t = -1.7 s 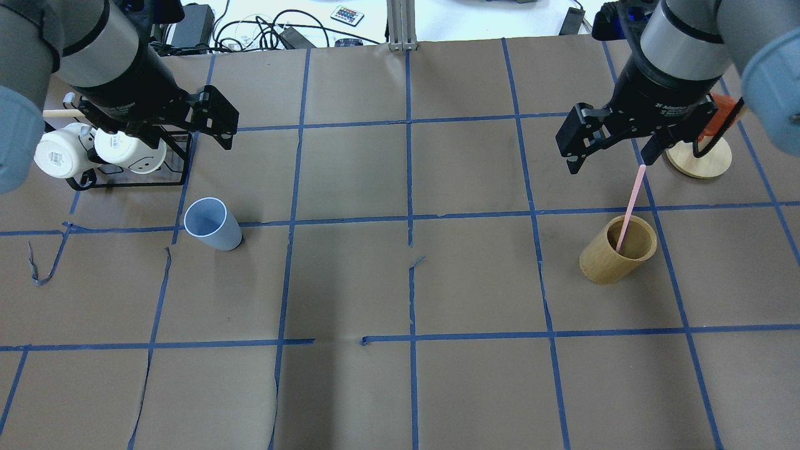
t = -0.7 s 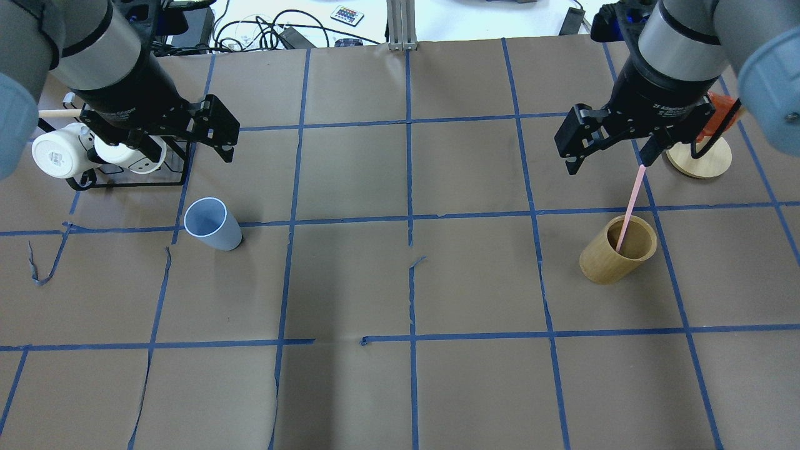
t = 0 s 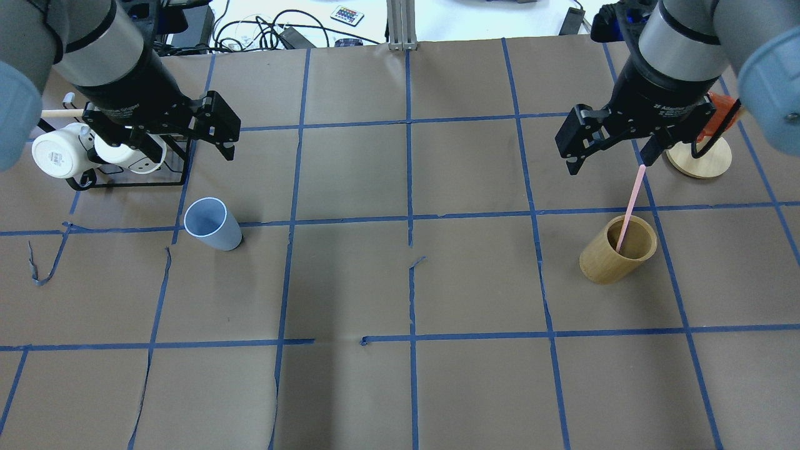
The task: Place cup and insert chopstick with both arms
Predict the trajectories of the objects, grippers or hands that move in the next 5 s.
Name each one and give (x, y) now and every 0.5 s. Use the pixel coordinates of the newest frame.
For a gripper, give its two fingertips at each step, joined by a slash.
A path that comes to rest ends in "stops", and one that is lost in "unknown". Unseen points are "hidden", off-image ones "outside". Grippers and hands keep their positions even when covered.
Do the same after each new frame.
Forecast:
light blue cup: (212, 224) (212, 224) (212, 224) (212, 224) (212, 224) (212, 224) (226, 208) (268, 173) (323, 151) (361, 147) (394, 145)
pink chopstick: (628, 216) (628, 216) (628, 216) (628, 216) (628, 216) (628, 216) (628, 216) (630, 219) (636, 219) (645, 212) (651, 201)
robot's left gripper: (163, 157)/(229, 154) (161, 155)/(227, 152) (147, 160)/(208, 156) (134, 192)/(186, 184) (158, 215)/(205, 208) (178, 227)/(212, 221) (200, 214)/(202, 214) (249, 176)/(251, 175) (320, 153)/(322, 152) (355, 146)/(358, 145) (376, 151)/(379, 150)
robot's right gripper: (573, 168)/(641, 161) (573, 168)/(641, 161) (573, 168)/(641, 161) (589, 159)/(657, 153) (619, 152)/(682, 152) (611, 164)/(668, 164) (614, 180)/(654, 180) (635, 189)/(649, 189) (638, 188)/(644, 188) (644, 179)/(650, 179) (663, 150)/(669, 150)

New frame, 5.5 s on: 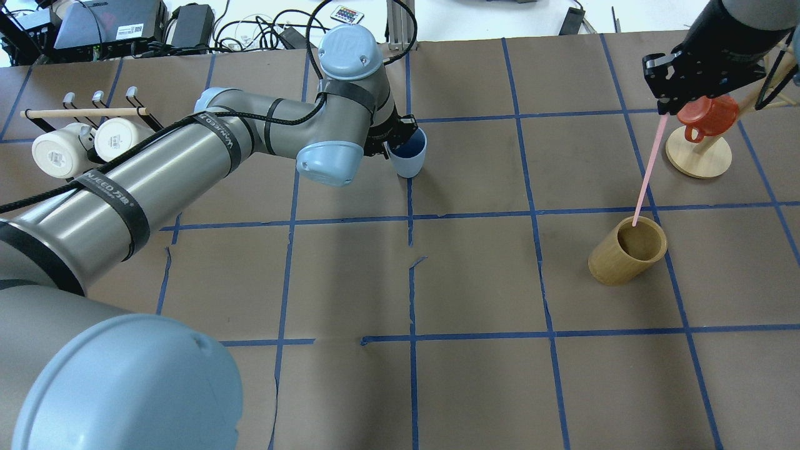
pink chopstick: (650, 167) (573, 138) (502, 118) (435, 101) (404, 100) (402, 104) (406, 112) (419, 117) stops
robot's left gripper: (385, 152)/(391, 150) (349, 125)/(383, 116) (205, 102)/(261, 97) (150, 116)/(212, 107) (151, 110)/(213, 103) (159, 110)/(220, 103) (163, 109)/(224, 103) (163, 111)/(225, 104) (164, 111)/(225, 105) (165, 115)/(226, 108) (167, 120)/(227, 113)
robot's right gripper: (663, 109)/(669, 109) (587, 82)/(593, 82) (504, 65)/(509, 64) (435, 54)/(441, 54) (403, 56)/(408, 56) (402, 60)/(407, 59) (402, 66)/(409, 65) (396, 64)/(447, 60) (471, 106)/(531, 105) (514, 141)/(578, 143) (529, 172)/(594, 167)

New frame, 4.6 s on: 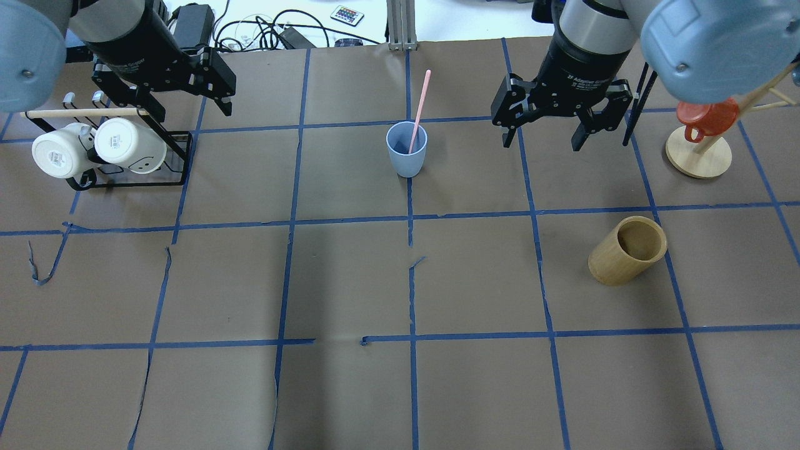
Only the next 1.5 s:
robot's right gripper: (510, 143)/(573, 146) (534, 180)/(599, 174) (549, 183)/(615, 177) (554, 181)/(620, 176)

